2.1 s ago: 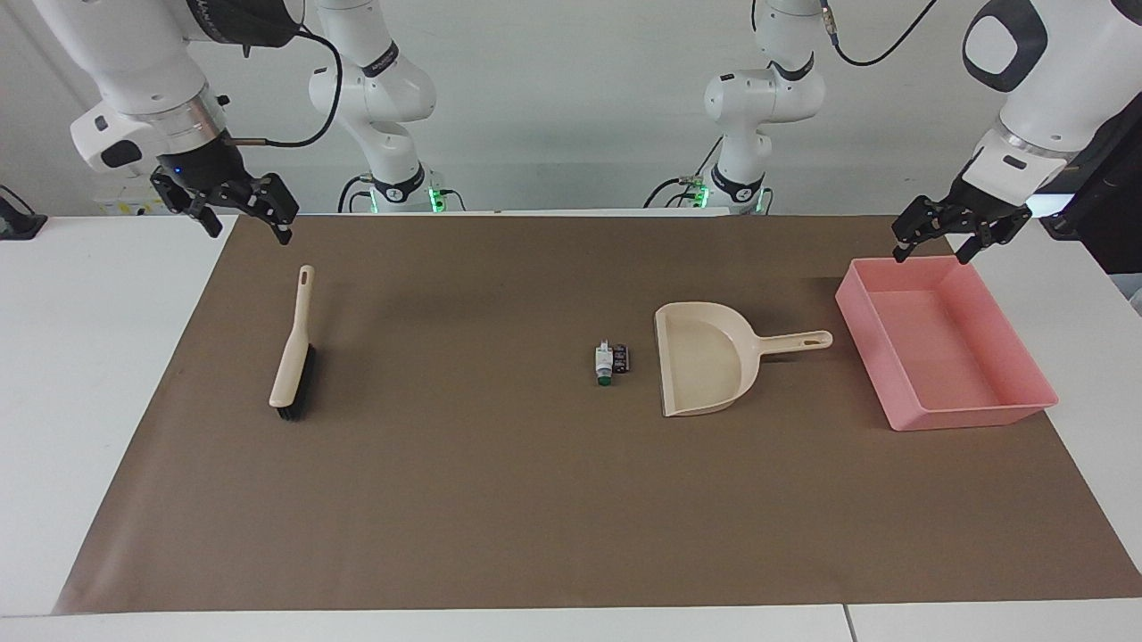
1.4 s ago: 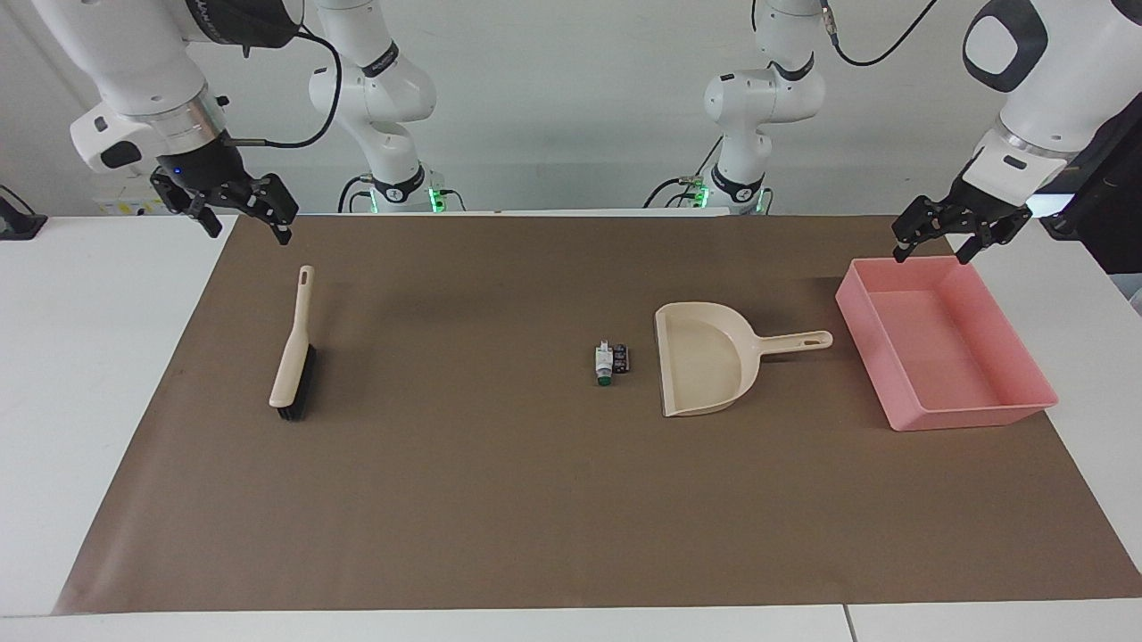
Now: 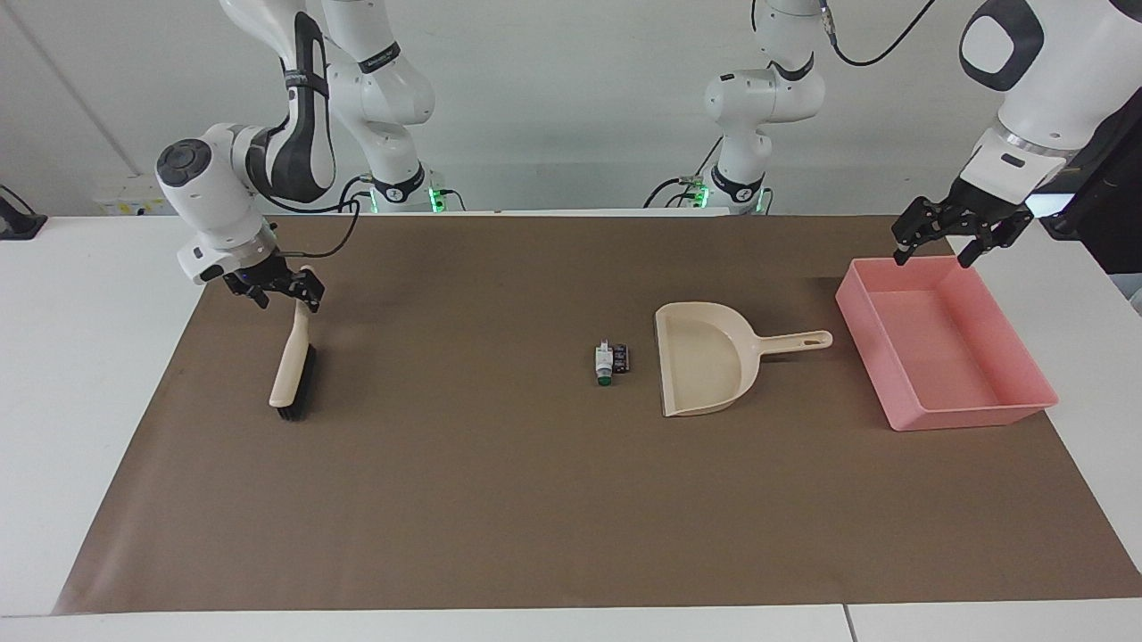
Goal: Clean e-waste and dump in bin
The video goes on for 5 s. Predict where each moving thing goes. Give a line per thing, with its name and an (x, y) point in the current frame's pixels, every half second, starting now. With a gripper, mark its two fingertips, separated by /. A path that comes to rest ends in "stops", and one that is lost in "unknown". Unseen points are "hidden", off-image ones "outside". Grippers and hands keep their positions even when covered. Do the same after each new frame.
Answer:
beige hand brush: (294, 350) (294, 350) (294, 350) (293, 351) (312, 354) (390, 350) (451, 359) (535, 352) (609, 333) (669, 325) (613, 320)
grey and green push-button switch: (603, 364) (603, 364) (603, 364) (603, 364) (603, 364) (603, 364) (603, 364) (605, 363) (634, 354) (704, 348) (711, 348)
small black electronic component: (621, 358) (621, 358) (621, 358) (621, 358) (621, 358) (621, 358) (621, 358) (623, 358) (647, 352) (711, 330) (719, 328)
robot's left gripper: (905, 259)/(965, 260) (879, 252)/(936, 283) (826, 277)/(857, 318) (785, 310)/(805, 349) (777, 324)/(795, 362) (781, 337)/(789, 354) (791, 339)/(797, 353) (776, 330)/(780, 344) stops
robot's right gripper: (266, 305)/(313, 309) (276, 305)/(321, 308) (285, 307)/(319, 309) (296, 310)/(311, 311) (307, 309)/(320, 309) (378, 296)/(392, 294) (433, 308)/(448, 306) (515, 305)/(528, 302) (577, 286)/(589, 282) (648, 278)/(660, 273) (610, 268)/(624, 264)

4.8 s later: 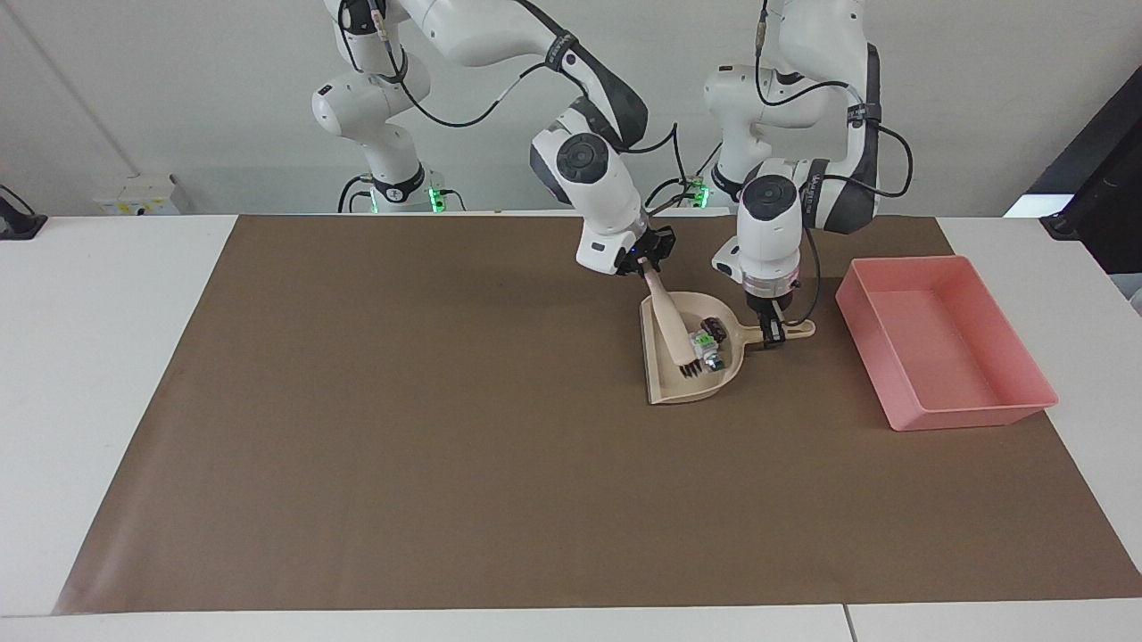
beige hand brush: (669, 325) (507, 324) (363, 344) (315, 354) (295, 355) stops
beige dustpan: (703, 346) (726, 336) (790, 318) (891, 304) (968, 296) (1007, 296) (1015, 301) (1031, 290) (1030, 271) (966, 289) (821, 311)
grey and green push-button switch: (707, 350) (728, 341) (795, 324) (898, 308) (978, 298) (1016, 297) (998, 318) (933, 385) (924, 394) stops
small black electronic component: (714, 330) (737, 321) (800, 304) (897, 287) (973, 276) (1010, 275) (986, 295) hidden hidden hidden hidden
robot's left gripper: (768, 331)/(772, 345) (786, 329)/(790, 343) (860, 306)/(866, 321) (960, 288)/(970, 302) (1054, 261)/(1069, 274) (1100, 255)/(1112, 268) (1112, 257)/(1122, 272) (1133, 238)/outside (1139, 208)/outside (1066, 237)/(1078, 252) (893, 288)/(898, 304)
robot's right gripper: (644, 276)/(656, 270) (494, 260)/(509, 259) (335, 290)/(351, 289) (296, 313)/(310, 313) (295, 312)/(308, 312) (260, 314)/(304, 314) (191, 271)/(253, 278) (176, 235)/(236, 249) (193, 241)/(254, 253) (202, 242)/(265, 253) (209, 240)/(272, 250)

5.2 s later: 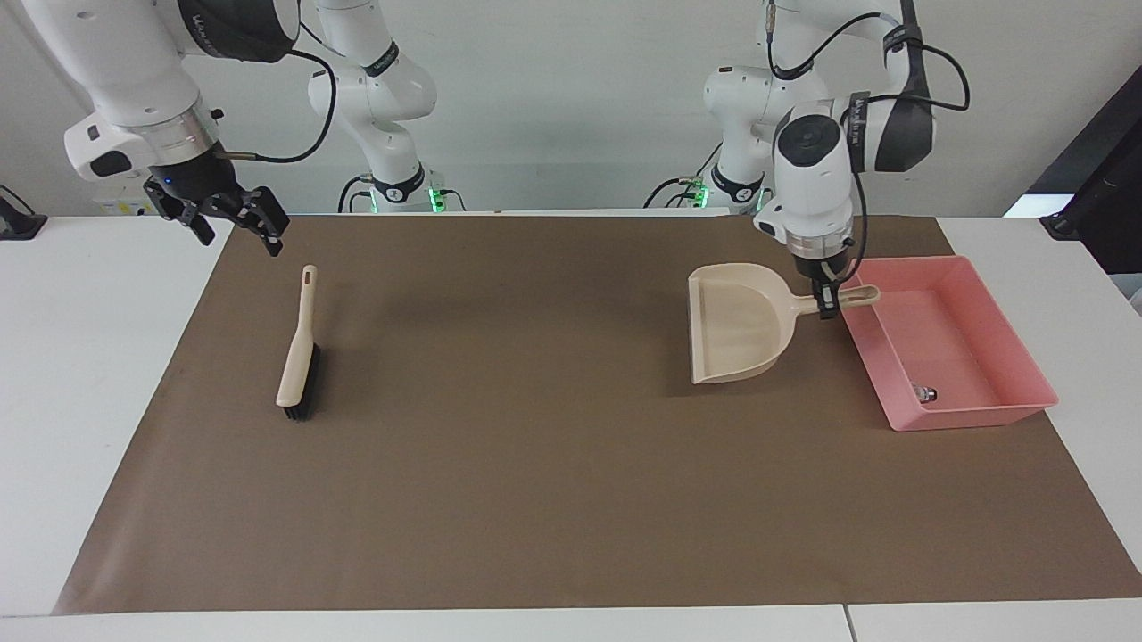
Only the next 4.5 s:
beige dustpan: (755, 321) (696, 341) stops
robot's left gripper: (829, 300)/(833, 315) (758, 328)/(760, 342) (755, 320)/(760, 350) (804, 291)/(843, 319) (832, 280)/(886, 286) (876, 282)/(926, 275) (917, 255)/(972, 247) (908, 247)/(965, 240) stops

